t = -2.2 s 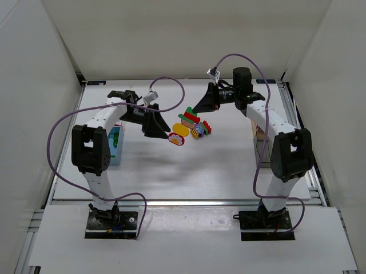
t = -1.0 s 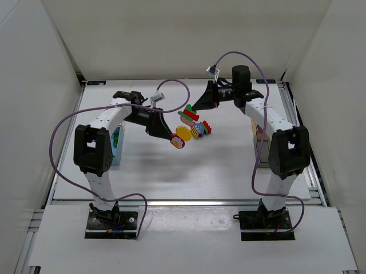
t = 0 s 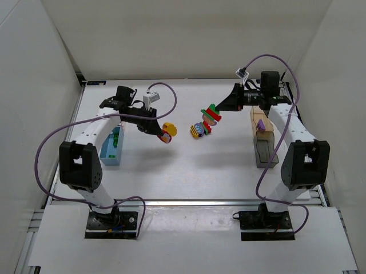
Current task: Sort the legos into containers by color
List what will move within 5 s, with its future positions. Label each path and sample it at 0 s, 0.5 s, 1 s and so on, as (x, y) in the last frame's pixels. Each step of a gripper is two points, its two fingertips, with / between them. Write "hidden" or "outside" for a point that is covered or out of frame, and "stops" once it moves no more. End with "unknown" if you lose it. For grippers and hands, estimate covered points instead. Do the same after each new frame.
red flower-printed brick: (165, 136) (165, 137) (165, 140) (164, 141) (165, 143) (172, 145) (184, 149) (184, 148) (184, 147) (185, 146) (176, 147)
yellow oval brick: (170, 129) (169, 129) (169, 132) (168, 133) (169, 135) (177, 138) (190, 140) (191, 139) (191, 139) (191, 138) (201, 125)
purple brick with orange print: (209, 120) (217, 131) (221, 141) (220, 136) (220, 132) stops
flat green plate: (208, 116) (216, 127) (220, 138) (220, 133) (220, 129) stops
long red brick: (213, 115) (221, 127) (225, 138) (224, 134) (224, 131) stops
small rounded green brick: (214, 109) (222, 121) (225, 132) (224, 128) (223, 126) stops
robot's left gripper: (160, 132)/(163, 134) (161, 131)/(166, 133) (161, 137)/(166, 139) (160, 137)/(165, 140) (160, 139)/(166, 141) (167, 141)/(171, 144) (180, 142)/(180, 145) (180, 142)/(180, 145) (180, 141)/(180, 145) (180, 141)/(180, 144) (174, 154)/(176, 157)
robot's right gripper: (215, 108)/(216, 108) (220, 119)/(223, 119) (222, 134)/(227, 133) (223, 128)/(227, 126) (220, 126)/(227, 123) (214, 116)/(223, 110) (204, 131)/(204, 124) (196, 138)/(196, 130) (192, 142)/(190, 135) (190, 140)/(189, 136) (201, 120)/(202, 117)

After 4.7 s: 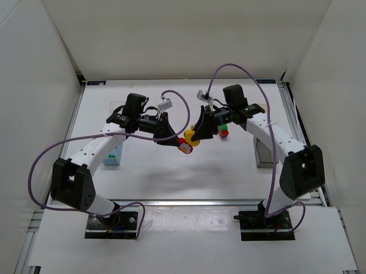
red flower-printed brick: (185, 146) (170, 148) (135, 111) (117, 104) (116, 106) (117, 109) (120, 115) stops
yellow oval brick: (192, 138) (208, 115) (210, 115) (210, 116) (210, 116) (211, 115) (217, 115) (237, 120) (255, 131) (262, 144) (268, 141)
robot's left gripper: (180, 142)/(180, 145) (163, 144)/(166, 146) (129, 111)/(136, 111) (111, 102)/(118, 102) (113, 105)/(119, 105) (111, 105)/(123, 106) (118, 102)/(130, 102) (156, 112)/(165, 110) (150, 103)/(162, 106) (132, 106)/(146, 106) (130, 108)/(145, 109)
robot's right gripper: (191, 138)/(190, 134) (207, 114)/(208, 112) (209, 116)/(210, 113) (209, 116)/(211, 113) (209, 116)/(211, 114) (209, 116)/(211, 114) (214, 113)/(216, 111) (236, 112)/(240, 112) (253, 132)/(259, 131) (260, 145)/(266, 144) (266, 141)/(272, 141)

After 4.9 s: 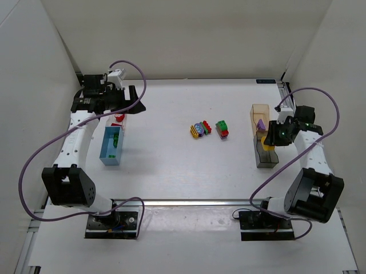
yellow oval brick: (267, 143) (270, 137) (263, 145) stops
purple brick with orange print: (220, 132) (220, 132) (220, 132) (220, 132) (220, 132) (219, 131) (217, 127) (214, 123) (203, 113) (183, 112) (177, 115)
flat green plate: (220, 130) (220, 130) (220, 130) (220, 130) (220, 130) (219, 128) (216, 124) (214, 119) (204, 109) (184, 106) (176, 108)
long red brick: (223, 131) (223, 131) (223, 131) (223, 131) (223, 131) (222, 130) (220, 126) (218, 121) (209, 111) (189, 107) (183, 110)
small rounded green brick: (222, 126) (222, 126) (222, 126) (222, 126) (222, 126) (222, 124) (221, 121) (220, 117) (211, 107) (192, 103) (184, 105)
robot's left gripper: (130, 107)/(145, 108) (129, 108)/(144, 109) (129, 108)/(144, 109) (132, 108)/(146, 110) (129, 110)/(144, 111) (128, 111)/(144, 112) (128, 111)/(144, 113) (130, 112)/(145, 114) (154, 122)/(158, 121) (170, 118)/(171, 119) (174, 112)/(175, 115)
robot's right gripper: (265, 143)/(271, 142) (268, 136)/(274, 136) (265, 136)/(276, 136) (234, 120)/(243, 117) (224, 121)/(233, 118) (219, 124)/(228, 121) (219, 125)/(226, 123) (220, 124)/(224, 122) (212, 102)/(214, 103) (190, 99)/(190, 100) (184, 101)/(185, 102)

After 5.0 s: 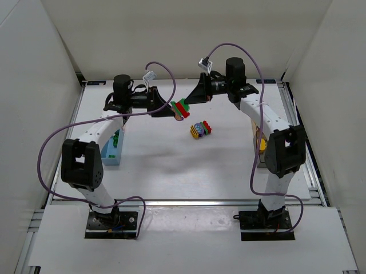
purple brick with orange print: (177, 115) (177, 115) (178, 115) (178, 115) (177, 119) (175, 126) (184, 124) (225, 115) (247, 117) (256, 115) (260, 114)
flat green plate: (176, 108) (176, 109) (177, 110) (177, 110) (182, 108) (190, 106) (215, 101) (266, 105) (285, 114) (289, 117) (289, 119)
long red brick: (182, 110) (182, 110) (183, 110) (183, 110) (188, 109) (197, 107) (221, 103) (271, 109) (289, 118) (293, 121) (293, 123)
small rounded green brick: (184, 105) (184, 106) (184, 105) (184, 105) (189, 104) (199, 102) (224, 98) (276, 105) (295, 115) (299, 119) (299, 121)
robot's left gripper: (174, 111)/(175, 114) (175, 108)/(175, 111) (175, 111)/(175, 113) (175, 111)/(175, 113) (174, 114)/(175, 115) (171, 126)/(172, 128) (178, 120)/(182, 123) (224, 110)/(227, 113) (245, 111)/(247, 115) (253, 110)/(255, 115) (256, 110)/(258, 116)
robot's right gripper: (184, 101)/(185, 102) (184, 102)/(184, 103) (184, 101)/(184, 102) (184, 101)/(184, 102) (184, 102)/(184, 103) (203, 93)/(203, 94) (224, 95)/(225, 95) (279, 101)/(282, 102) (297, 111)/(301, 113) (302, 116)/(305, 118) (301, 116)/(305, 118)

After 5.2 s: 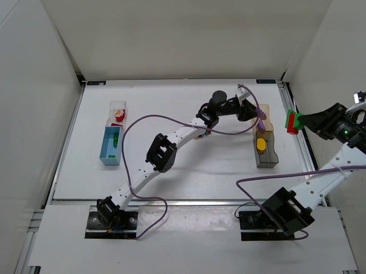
purple brick with orange print: (261, 114) (260, 125) stops
flat green plate: (288, 119) (288, 119) (268, 115) (239, 109) (214, 107) (192, 107) (188, 112) (188, 112) (185, 121) (160, 134) (121, 141)
long red brick: (292, 123) (292, 123) (272, 118) (245, 111) (220, 109) (198, 108) (193, 112) (194, 112) (202, 107) (212, 101) (212, 101)
small rounded green brick: (299, 121) (299, 121) (278, 115) (249, 106) (223, 104) (200, 102) (195, 106) (195, 106) (204, 101) (213, 95) (213, 95)
robot's left gripper: (257, 110)/(260, 115) (258, 108)/(264, 120) (238, 95)/(246, 103) (196, 80)/(205, 85) (190, 110)/(189, 112) (183, 104)/(185, 110) (185, 105)/(185, 110) (185, 108)/(184, 110) (185, 120)/(184, 122) (153, 123)/(157, 127) (114, 142)/(122, 143)
robot's right gripper: (300, 116)/(304, 119) (300, 116)/(304, 119) (285, 113)/(289, 115) (248, 103)/(251, 104) (207, 95)/(207, 95) (199, 99)/(199, 99) (193, 103)/(193, 103) (193, 103)/(193, 103) (204, 95)/(203, 95) (213, 93)/(213, 92) (213, 91)/(214, 91)

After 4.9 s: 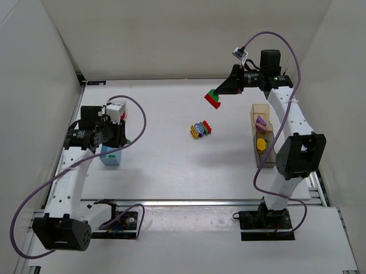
flat green plate: (124, 141) (112, 142) (111, 148) stops
long red brick: (212, 101) (212, 101) (212, 101) (198, 105) (184, 109) (177, 111) (175, 112) (174, 112) (170, 129) (148, 129) (118, 118)
small rounded green brick: (213, 95) (213, 95) (213, 95) (199, 99) (184, 103) (178, 105) (176, 105) (174, 105) (186, 98) (205, 95) (216, 103)
robot's left gripper: (119, 139)/(126, 141) (102, 143)/(110, 144) (101, 143)/(116, 144) (138, 111)/(144, 114) (156, 106)/(158, 110) (163, 107)/(164, 111) (168, 107)/(169, 111) (170, 108)/(170, 110) (167, 122)/(168, 124) (135, 120)/(141, 122) (108, 116)/(115, 115)
robot's right gripper: (213, 92)/(214, 92) (214, 91)/(214, 91) (213, 91)/(214, 91) (201, 94)/(201, 94) (182, 100)/(182, 101) (175, 102)/(175, 102) (173, 104)/(172, 103) (171, 102)/(171, 102) (177, 101)/(177, 101) (210, 92)/(212, 90) (216, 102)/(218, 100)

